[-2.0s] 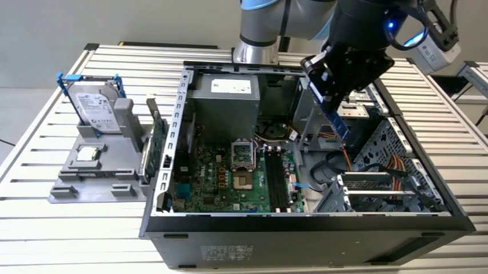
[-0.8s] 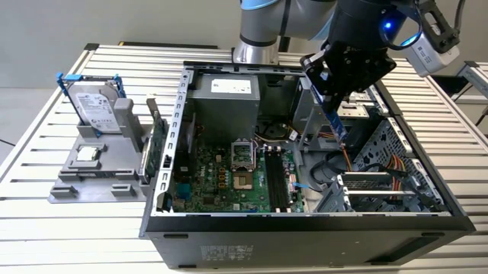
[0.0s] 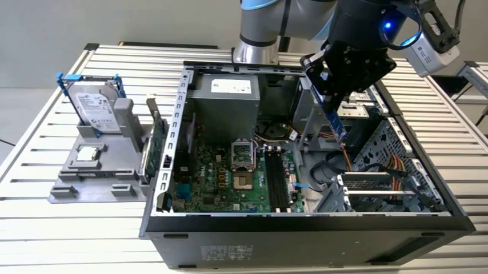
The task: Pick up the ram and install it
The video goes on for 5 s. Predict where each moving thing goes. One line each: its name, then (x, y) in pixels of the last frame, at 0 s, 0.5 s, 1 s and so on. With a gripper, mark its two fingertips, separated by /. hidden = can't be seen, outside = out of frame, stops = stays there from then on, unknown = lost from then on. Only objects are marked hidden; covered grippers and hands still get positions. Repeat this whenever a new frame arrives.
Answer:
RAM stick: (329, 112) (328, 113) (327, 115) (326, 116) (326, 117) (325, 118) (324, 120) (323, 121) (322, 123) stops
gripper: (329, 110)/(329, 110) (329, 111)/(329, 111) (328, 113)/(328, 113) (327, 114)/(327, 114) (327, 115)/(327, 115) (326, 117)/(326, 117) (325, 119)/(325, 119) (324, 121)/(324, 121) (323, 123)/(323, 123) stops

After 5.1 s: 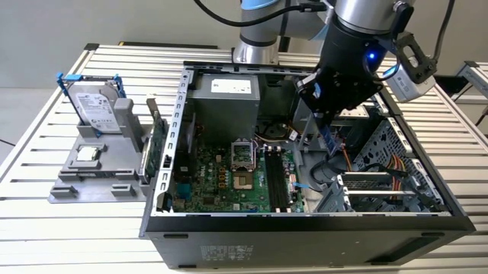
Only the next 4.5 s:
gripper: (322, 125)/(322, 125) (322, 126)/(322, 126) (322, 126)/(322, 126) (322, 126)/(322, 126) (321, 127)/(321, 127) (321, 128)/(321, 128) (321, 130)/(321, 130) (320, 131)/(320, 131) (318, 132)/(318, 132) (315, 133)/(315, 133)

